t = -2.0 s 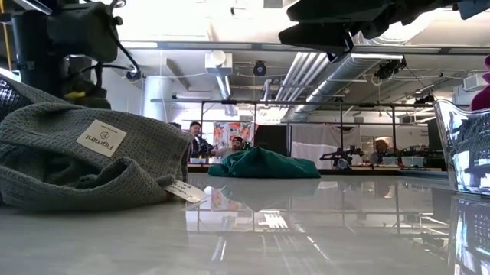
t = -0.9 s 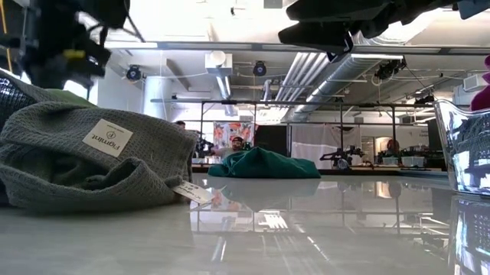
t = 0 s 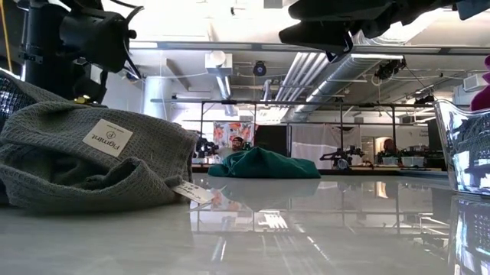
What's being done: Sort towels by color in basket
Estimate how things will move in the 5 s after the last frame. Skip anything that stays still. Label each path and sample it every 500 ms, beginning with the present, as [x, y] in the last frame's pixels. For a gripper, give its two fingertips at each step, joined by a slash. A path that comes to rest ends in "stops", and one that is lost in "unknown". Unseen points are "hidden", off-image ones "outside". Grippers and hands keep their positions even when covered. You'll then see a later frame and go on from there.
gray waffle towel: [86, 150] [86, 150] [86, 150] [86, 150] [86, 150] [86, 150] [86, 150] [86, 150] [86, 150] [86, 150] [83, 168]
robot's left gripper: [38, 153]/[38, 153] [33, 130]/[44, 135] [72, 107]/[82, 107] [49, 157]/[51, 158] [52, 131]/[59, 134] [105, 70]/[113, 68] [188, 22]/[193, 12] outside outside [145, 96]/[160, 89] [105, 170]/[120, 174]

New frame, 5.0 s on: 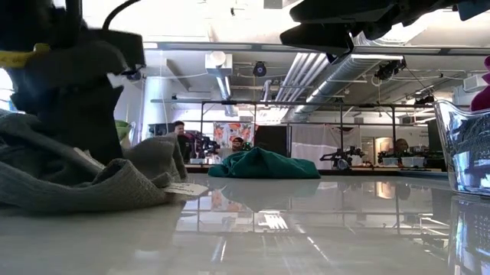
gray waffle towel: [83, 168] [86, 167] [118, 145] [138, 129] [170, 90] [221, 28] [235, 11] [239, 6] [245, 145] [268, 147] [270, 152]
robot's left gripper: [105, 170]/[120, 174] [120, 198]/[122, 200] [178, 151]/[179, 151] [195, 131]/[195, 131] [202, 53]/[203, 53] outside outside outside outside [211, 30]/[207, 13] [142, 120]/[105, 101]
robot's right gripper: [292, 18]/[284, 38] [293, 20]/[284, 40] [294, 37]/[286, 54] [261, 44]/[252, 55] [263, 53]/[257, 51] outside outside outside outside [297, 1]/[297, 1] [288, 57]/[285, 58]

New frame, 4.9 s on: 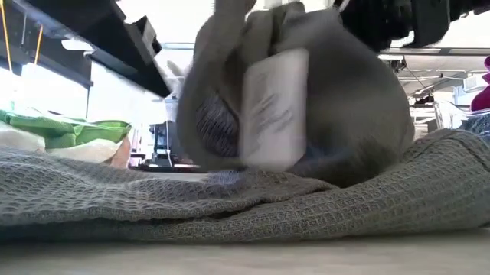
gray waffle towel: [272, 153] [264, 149] [279, 126] [281, 105] [283, 84] [272, 80] [387, 71] [439, 82] [476, 99] [464, 94] [464, 95]
robot's left gripper: [167, 94]/[148, 73] [78, 245]/[20, 265] [221, 113]/[221, 113] [272, 19]/[272, 19] [290, 11]/[293, 10] outside [215, 8]/[225, 0] [223, 19]/[234, 12] [224, 20]/[234, 13] [224, 23]/[234, 16] [219, 37]/[229, 32]
robot's right gripper: [288, 42]/[286, 42] [290, 60]/[290, 61] [297, 56]/[294, 58] [294, 37]/[274, 54] [272, 20]/[265, 31] [272, 35]/[271, 38] [378, 32]/[376, 36] outside outside outside outside

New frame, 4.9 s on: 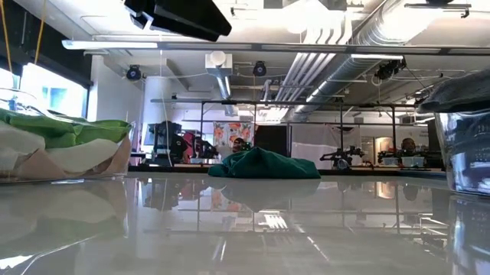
gray waffle towel: [465, 95] [460, 94] [458, 93] [458, 93] [457, 93] [456, 93] [456, 93] [458, 94] [468, 101] [466, 112] [465, 115]
robot's right gripper: outside outside outside outside outside outside outside outside/[482, 50] outside outside outside

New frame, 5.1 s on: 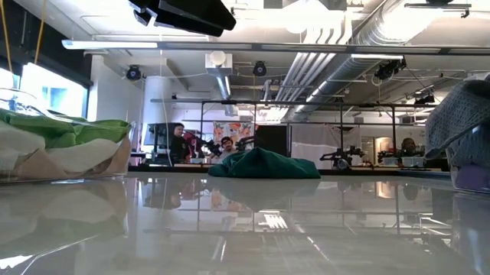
gray waffle towel: [465, 115] [465, 107] [460, 104] stops
dark teal towel: [263, 164] [263, 164] [263, 164] [263, 164] [263, 164] [263, 164] [263, 164] [262, 165] [260, 167] [257, 157] [249, 136]
robot's left gripper: [223, 32]/[234, 27] [223, 32]/[234, 27] [224, 32]/[234, 27] [226, 36]/[237, 30] [243, 71]/[255, 66] [251, 89]/[262, 87] [248, 133]/[265, 133] [255, 159]/[271, 161] [251, 174]/[259, 175] [249, 178]/[250, 178] [247, 129]/[247, 129]
robot's right gripper: outside outside outside outside outside/[457, 8] [407, 27]/[384, 47] [390, 16]/[369, 37] [390, 15]/[369, 37] [391, 19]/[370, 40] [392, 18]/[371, 40] [393, 23]/[373, 45]

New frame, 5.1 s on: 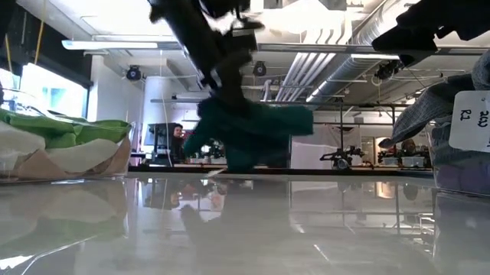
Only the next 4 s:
gray waffle towel: [458, 105] [458, 105] [458, 105] [458, 105] [458, 105] [458, 105] [457, 107] [456, 111] [454, 115]
dark teal towel: [248, 131] [226, 80] [211, 49] [223, 39] [244, 49] [261, 53] [288, 63] [369, 68] [451, 73]
robot's left gripper: [244, 117]/[244, 117] [222, 57]/[223, 57] [206, 1]/outside outside [244, 12]/[245, 11] outside outside outside outside
robot's right gripper: [393, 23]/[373, 44] [393, 24]/[373, 45] [393, 23]/[372, 44] outside outside outside outside outside outside

